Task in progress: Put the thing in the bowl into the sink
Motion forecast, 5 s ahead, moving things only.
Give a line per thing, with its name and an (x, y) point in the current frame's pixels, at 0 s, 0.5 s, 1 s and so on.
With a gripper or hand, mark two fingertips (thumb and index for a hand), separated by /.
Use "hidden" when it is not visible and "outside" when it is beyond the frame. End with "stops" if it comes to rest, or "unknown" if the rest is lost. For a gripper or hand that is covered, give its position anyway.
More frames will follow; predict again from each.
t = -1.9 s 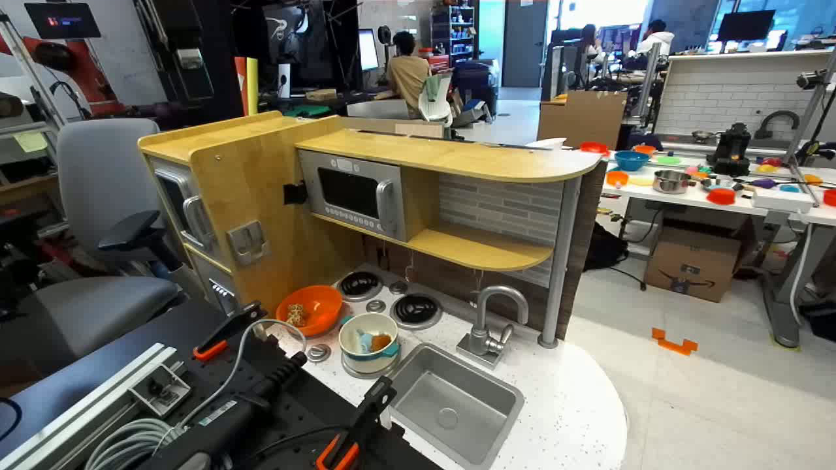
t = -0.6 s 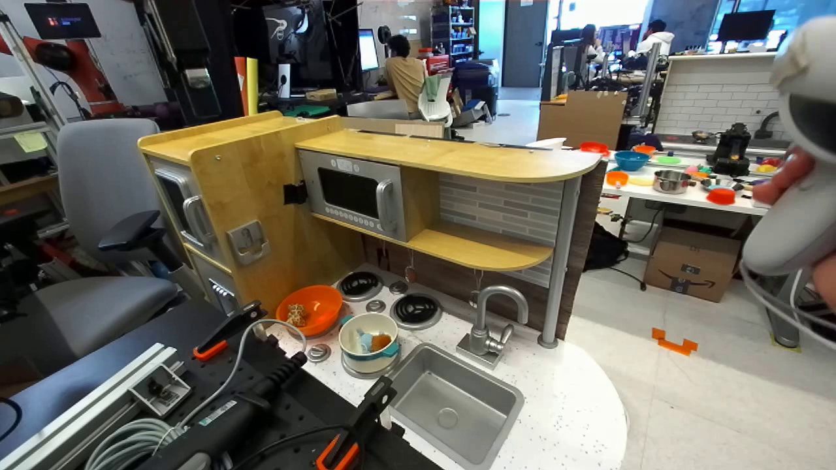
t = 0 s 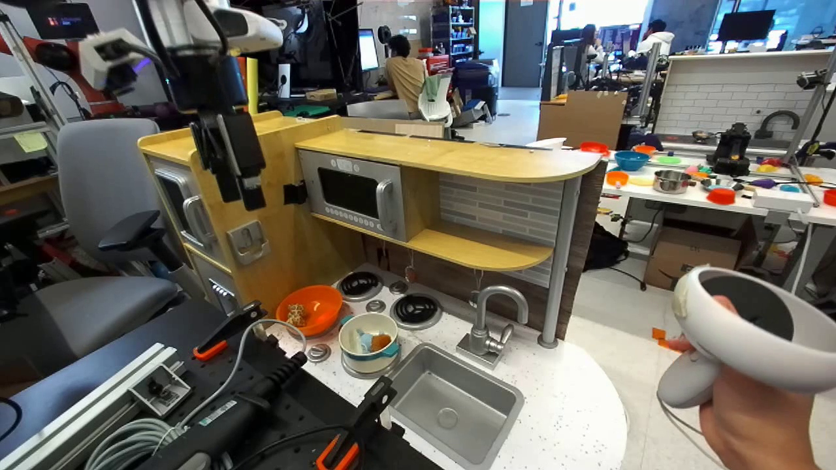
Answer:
human hand: (721, 300)/(666, 343) (709, 366)/(675, 389) (694, 393)/(671, 405) (681, 414)/(674, 392) (695, 430)/(691, 406) (693, 425)/(669, 430) (686, 420)/(656, 430) (676, 422)/(645, 432) (665, 414)/(633, 424) (664, 418)/(633, 428) (665, 425)/(635, 435)
gripper: (257, 206)/(235, 199) (288, 277)/(261, 265) (322, 310)/(293, 297) (354, 318)/(324, 308) (374, 325)/(344, 316) (392, 334)/(362, 324) (399, 331)/(369, 323) (398, 330)/(368, 322) (394, 332)/(364, 324) (388, 332)/(358, 324) (387, 340)/(357, 331)

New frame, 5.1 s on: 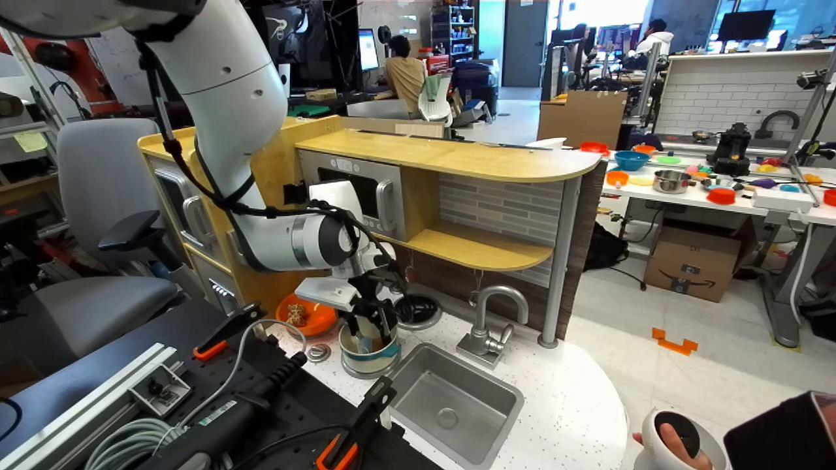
blue and brown plush toy: (374, 342) (375, 343) (376, 343) (370, 344) (359, 327) (370, 310) (408, 325) (434, 356) (447, 382) (452, 403) (458, 424)
human hand: (665, 426)/(635, 436) (677, 420)/(641, 430) (690, 415)/(648, 423) (743, 380)/(667, 383) (809, 356)/(733, 378) outside outside outside outside outside outside
gripper: (387, 341)/(357, 332) (381, 339)/(368, 335) (375, 337)/(375, 337) (372, 328)/(372, 328) (362, 308)/(361, 307) (376, 284)/(376, 284) (415, 298)/(414, 297) (446, 326)/(445, 326) (453, 358)/(452, 358) (462, 372)/(461, 372) (471, 385)/(452, 382)

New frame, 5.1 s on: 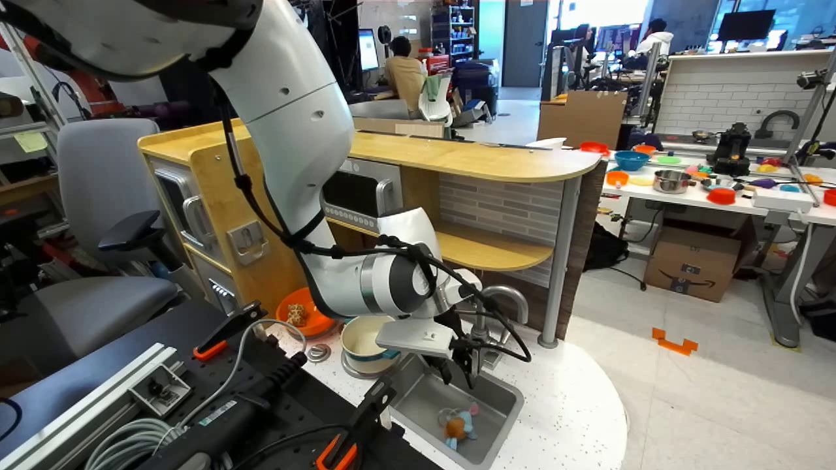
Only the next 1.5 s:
gripper: (472, 384)/(450, 380) (477, 359)/(435, 353) (460, 340)/(411, 335) (449, 350)/(396, 347)

